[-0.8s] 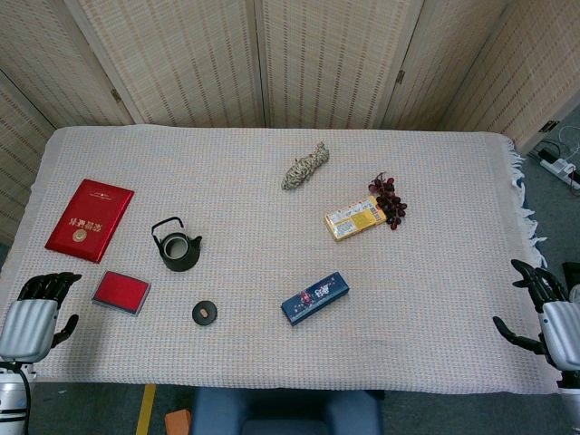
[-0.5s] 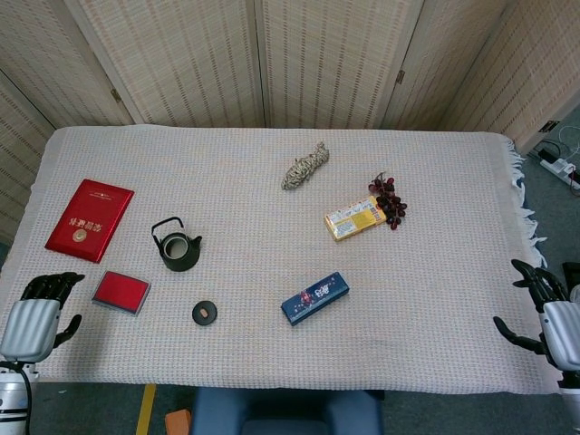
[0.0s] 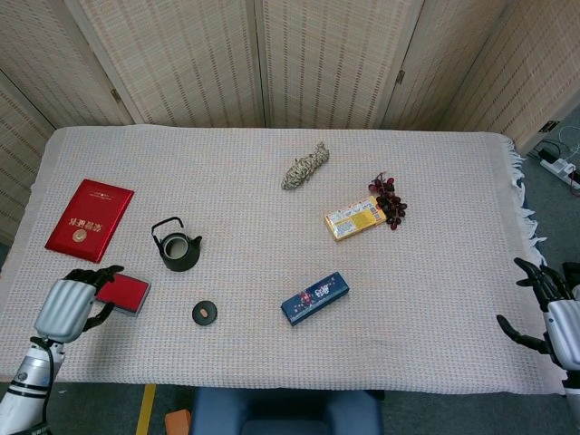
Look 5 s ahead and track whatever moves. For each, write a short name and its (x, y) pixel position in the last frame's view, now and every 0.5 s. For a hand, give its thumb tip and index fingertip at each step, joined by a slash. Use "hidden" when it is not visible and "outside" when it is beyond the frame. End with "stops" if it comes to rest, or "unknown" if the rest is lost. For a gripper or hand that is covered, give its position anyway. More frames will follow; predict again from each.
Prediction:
round black teapot lid: (205, 313) (205, 313) (205, 313) (205, 313) (205, 313) (196, 299) (186, 280) (175, 255) (170, 247) (169, 246) (174, 245)
left hand: (112, 304)/(122, 268) (163, 314)/(186, 280) (182, 324)/(208, 291) (191, 325)/(215, 296) (194, 324)/(214, 300) (187, 311)/(205, 286) (178, 293)/(194, 268) (167, 269)/(180, 241) (162, 260)/(173, 233) (161, 259)/(171, 231) (162, 259)/(179, 220)
right hand: (498, 316)/(516, 259) (501, 319)/(519, 262) (501, 319)/(519, 263) (505, 321)/(524, 265) (507, 322)/(527, 266) (508, 322)/(528, 267) (509, 323)/(529, 268) (513, 325)/(533, 270) (516, 326)/(538, 271) stops

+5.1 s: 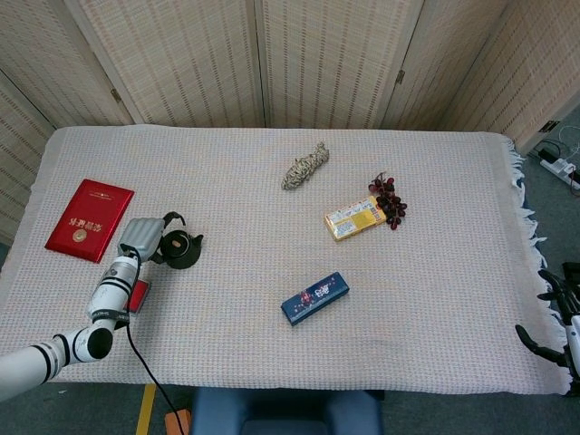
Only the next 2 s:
left hand: (162, 259)/(180, 217) (156, 271)/(170, 230) (153, 279)/(165, 240) (155, 281)/(169, 242) (152, 271)/(161, 233)

